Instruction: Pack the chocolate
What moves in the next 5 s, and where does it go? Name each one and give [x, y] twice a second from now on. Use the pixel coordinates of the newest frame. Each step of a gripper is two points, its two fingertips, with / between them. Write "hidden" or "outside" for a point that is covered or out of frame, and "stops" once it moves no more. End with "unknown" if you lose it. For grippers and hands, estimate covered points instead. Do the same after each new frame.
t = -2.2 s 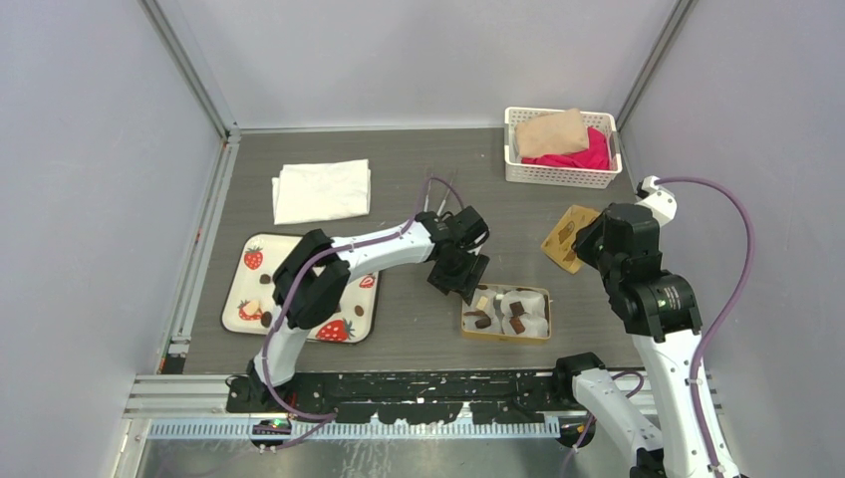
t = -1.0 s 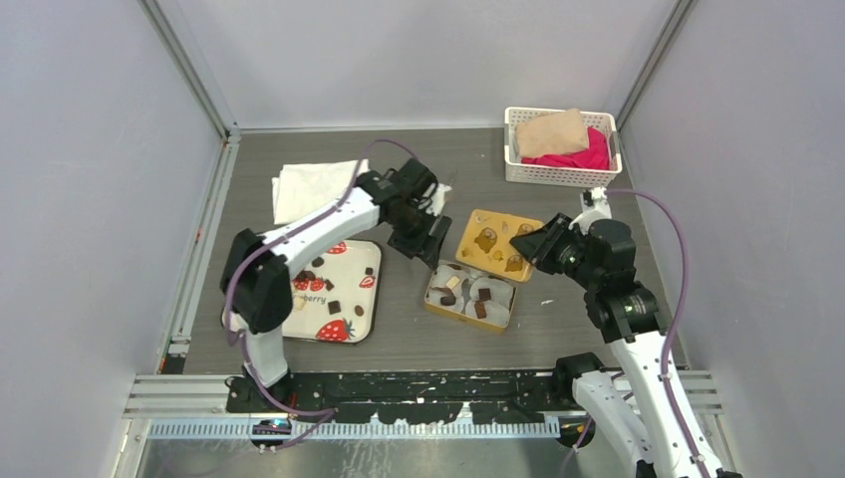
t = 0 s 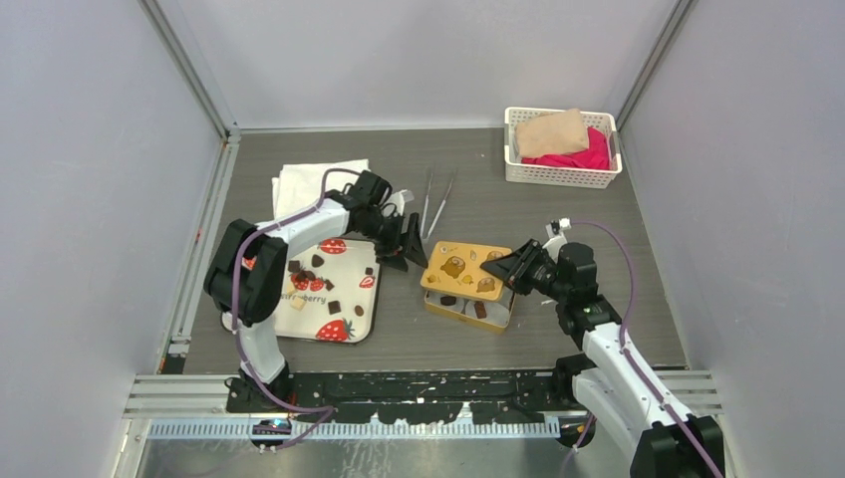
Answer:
yellow tin lid with bear print: [466, 269] [466, 278] [465, 284] [458, 288] [463, 288] [468, 292] [474, 294] [477, 294] [477, 294] [479, 293] [485, 298]
robot's left gripper: [409, 269]/[427, 265] [414, 277]/[430, 273] [419, 279]/[432, 276] [423, 285]/[437, 283] [426, 281]/[440, 280] [430, 286]/[444, 285] [439, 287]/[454, 288] [438, 294]/[456, 296] [438, 293]/[456, 296] [441, 293]/[460, 296] [448, 293]/[460, 295]
robot's right gripper: [483, 264]/[485, 267] [483, 272]/[485, 275] [484, 279]/[486, 282] [487, 281]/[497, 291] [511, 273]/[529, 286] [509, 285]/[526, 300] [505, 289]/[522, 305] [505, 290]/[521, 304] [502, 287]/[519, 301] [505, 286]/[522, 301] [511, 292]/[529, 307]

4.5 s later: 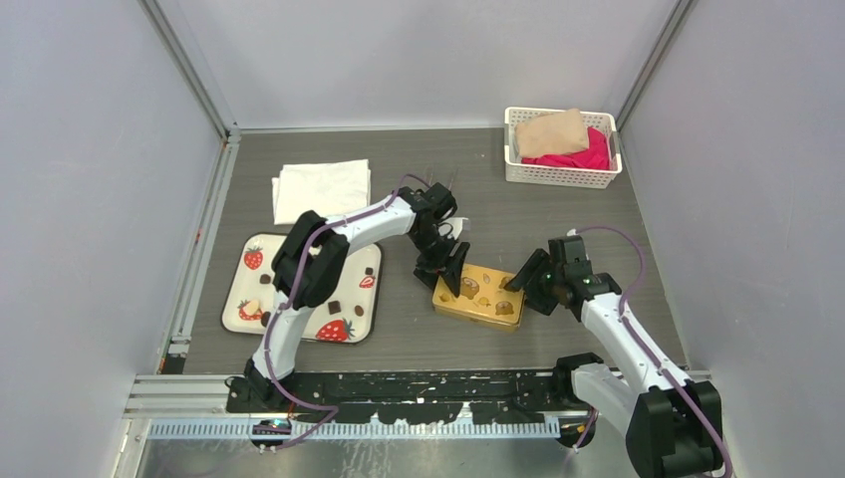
yellow tin lid with bear print: [479, 293] [486, 298] [494, 300] [497, 302] [501, 301] [503, 302] [505, 302] stops
yellow tin box of chocolates: [479, 297] [486, 301] [494, 302] [497, 305] [501, 305] [503, 305] [505, 305] stops
robot's left gripper: [442, 293]/[460, 296] [448, 293]/[461, 295] [456, 291]/[464, 292] [456, 293]/[469, 295] [459, 297]/[472, 299] [460, 299]/[472, 301] [465, 294]/[475, 296] stops
robot's right gripper: [505, 286]/[522, 301] [512, 293]/[529, 307] [517, 297]/[537, 312] [517, 298]/[538, 314] [521, 282]/[548, 301] [524, 278]/[546, 294] [538, 288]/[539, 289] [545, 292]/[546, 292] [549, 297]/[550, 298] stops

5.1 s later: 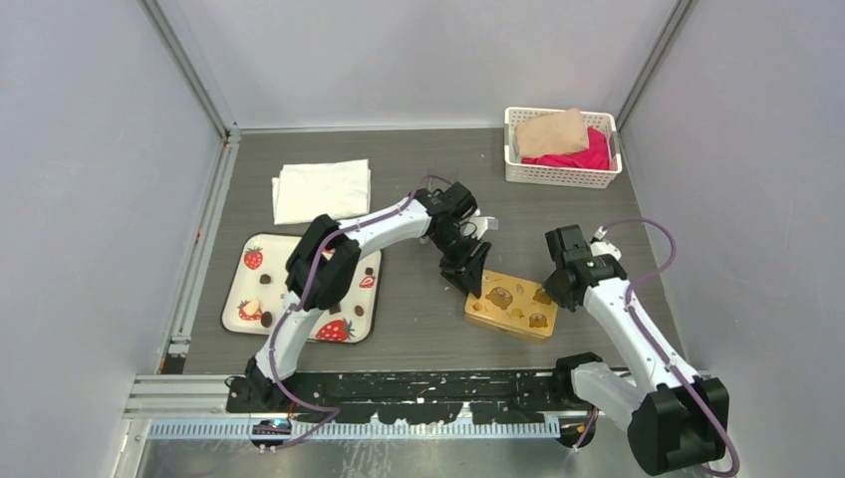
yellow tin lid with bear print: [512, 302] [512, 304] [508, 301] [493, 289] [497, 287] [504, 288] stops
yellow tin box of chocolates: [512, 306] [512, 306] [508, 305] [493, 294] [497, 292] [504, 292] stops
robot's left gripper: [470, 295]/[480, 297] [469, 297]/[480, 299] [467, 296]/[478, 298] [450, 287]/[462, 288] [459, 289]/[470, 290] [460, 290]/[471, 291] [462, 288]/[473, 289] [462, 288]/[473, 289] [463, 287]/[473, 288] [455, 282]/[471, 286] [411, 231]/[440, 247]
robot's right gripper: [555, 297]/[556, 298] [550, 289]/[572, 314] [528, 291]/[551, 316] [507, 276]/[530, 298] [518, 272]/[547, 291] [533, 268]/[564, 288] [539, 263]/[539, 263] [539, 266]/[539, 266] [537, 305]/[537, 305] [545, 282]/[547, 283] [560, 204]/[589, 223]

